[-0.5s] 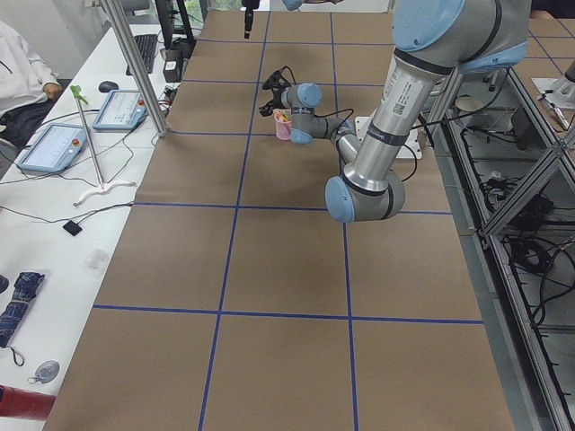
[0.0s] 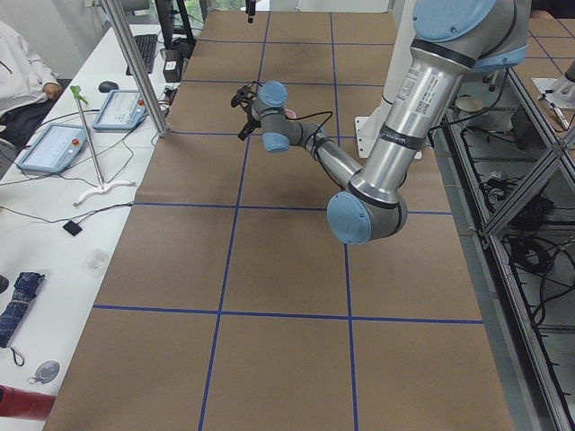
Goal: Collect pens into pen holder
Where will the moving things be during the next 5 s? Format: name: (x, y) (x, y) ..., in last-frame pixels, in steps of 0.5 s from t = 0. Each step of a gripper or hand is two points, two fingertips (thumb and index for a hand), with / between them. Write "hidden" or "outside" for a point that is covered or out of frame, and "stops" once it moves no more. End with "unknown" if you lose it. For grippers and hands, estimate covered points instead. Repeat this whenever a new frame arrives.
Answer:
hand on the left: (59, 87)/(62, 92) (59, 87)/(62, 92) (59, 87)/(62, 92) (59, 87)/(62, 91) (58, 86)/(62, 91) (56, 86)/(61, 91) (60, 85)/(66, 91) (69, 86)/(74, 92) (77, 86)/(83, 93) stops
hand on the right: outside outside outside outside outside (52, 83)/(58, 86) (51, 82)/(57, 86) (49, 80)/(54, 86) (47, 78)/(52, 86) (55, 79)/(60, 86) (65, 80)/(71, 85)
robot's left gripper: (241, 141)/(255, 126) (218, 188)/(237, 172) (200, 231)/(222, 211) (230, 291)/(246, 264) (257, 319)/(269, 287) (273, 319)/(284, 288) stops
robot's right gripper: (251, 24)/(248, 15) (263, 14)/(258, 5) (279, 8)/outside (287, 8)/outside (288, 9)/(285, 1) (286, 8)/outside (286, 8)/outside (289, 10)/(287, 2) stops

